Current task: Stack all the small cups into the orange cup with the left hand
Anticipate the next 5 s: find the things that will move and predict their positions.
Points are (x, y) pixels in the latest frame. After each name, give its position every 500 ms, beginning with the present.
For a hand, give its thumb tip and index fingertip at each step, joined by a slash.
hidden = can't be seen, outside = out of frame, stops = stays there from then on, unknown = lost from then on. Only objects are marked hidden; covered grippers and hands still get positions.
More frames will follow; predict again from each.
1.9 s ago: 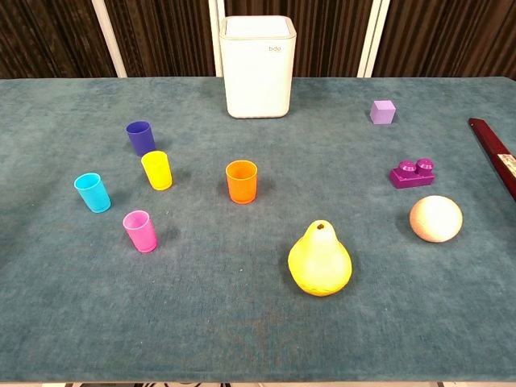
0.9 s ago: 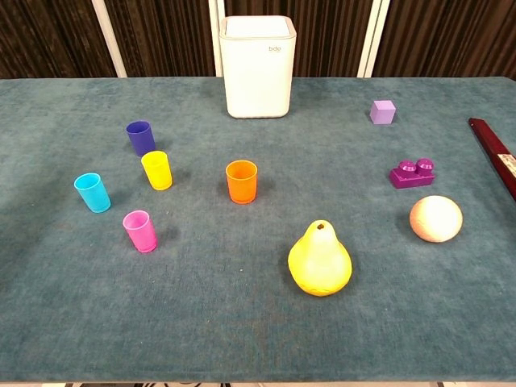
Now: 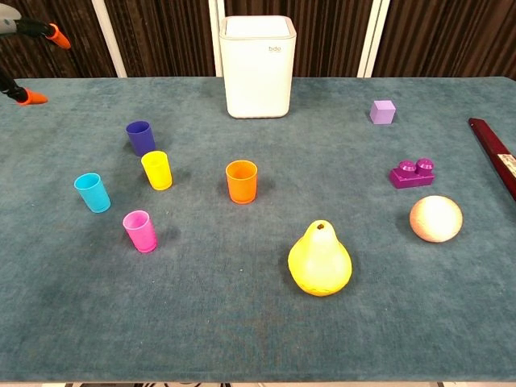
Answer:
dark blue cup: (141, 139) (141, 139) (141, 139) (141, 139) (142, 138) (155, 125) (183, 111) (212, 115) (225, 143) (240, 154) (242, 166)
five-fingered robot hand: (46, 100)/(69, 47) (81, 117)/(98, 75) (118, 137)/(131, 107) (130, 138)/(142, 118) (137, 139)/(149, 121) (151, 126)/(161, 109) (178, 111)/(190, 93) (207, 114)/(223, 95) (219, 143)/(236, 125) (235, 156)/(252, 138) (231, 160)/(256, 131)

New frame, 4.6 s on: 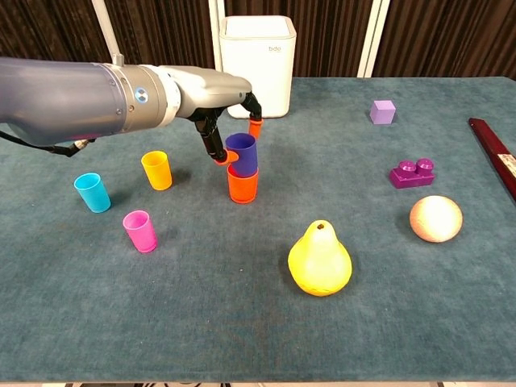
dark blue cup: (242, 156) (242, 169) (242, 179) stops
yellow cup: (157, 170) (157, 170) (157, 170) (157, 170) (157, 170) (157, 170) (157, 170) (164, 165) (182, 157) (225, 144) (234, 150)
five-fingered robot hand: (237, 156)/(253, 139) (229, 160)/(257, 129) (225, 147)/(257, 102) (181, 129)/(209, 92) (156, 155)/(184, 126) (148, 164)/(177, 131) (146, 170)/(169, 148) (154, 165)/(172, 146) (173, 155)/(187, 139) (216, 143)/(231, 124) (226, 149)/(241, 131)

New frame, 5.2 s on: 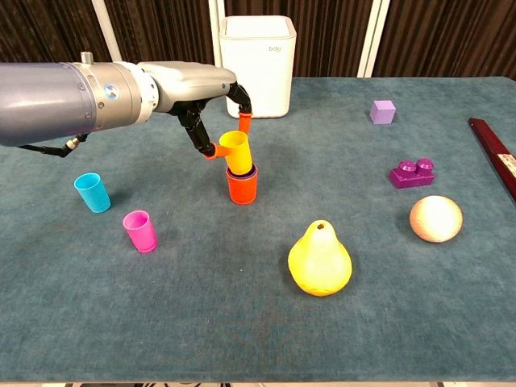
yellow cup: (236, 152) (242, 180) stops
light blue cup: (93, 193) (93, 193) (93, 193) (93, 193) (93, 193) (93, 193) (93, 193) (95, 190) (99, 185) (170, 154) (224, 145)
five-fingered robot hand: (228, 151)/(244, 133) (228, 160)/(254, 135) (206, 159)/(235, 124) (108, 181)/(143, 151) (77, 190)/(112, 163) (80, 195)/(112, 170) (82, 198)/(109, 176) (84, 193)/(104, 175) (89, 187)/(107, 170) (160, 155)/(178, 138) (217, 146)/(232, 128)

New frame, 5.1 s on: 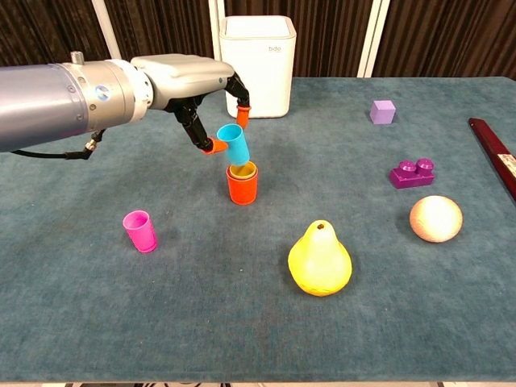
light blue cup: (234, 144) (231, 149) (236, 156) (240, 175) (241, 179) stops
five-fingered robot hand: (227, 145)/(241, 127) (225, 150)/(240, 133) (229, 157)/(245, 140) (225, 167)/(259, 129) (189, 144)/(230, 99) (77, 169)/(135, 123) (66, 223)/(120, 184) (98, 235)/(143, 201) (122, 237)/(157, 210) (132, 237)/(153, 221) (127, 231)/(148, 214)

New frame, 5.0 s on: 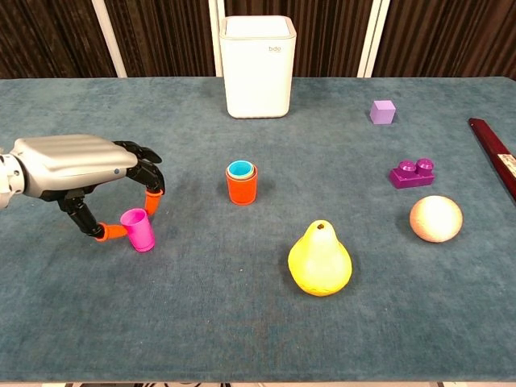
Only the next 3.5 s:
pink cup: (138, 230) (141, 227) (171, 180) (220, 155) (242, 150) (233, 160) (241, 177) (241, 178)
five-fingered robot hand: (127, 231)/(148, 214) (131, 229)/(149, 215) (160, 181)/(179, 164) (212, 154)/(227, 139) (235, 150)/(248, 135) (226, 160)/(240, 144) (191, 135)/(230, 83) outside

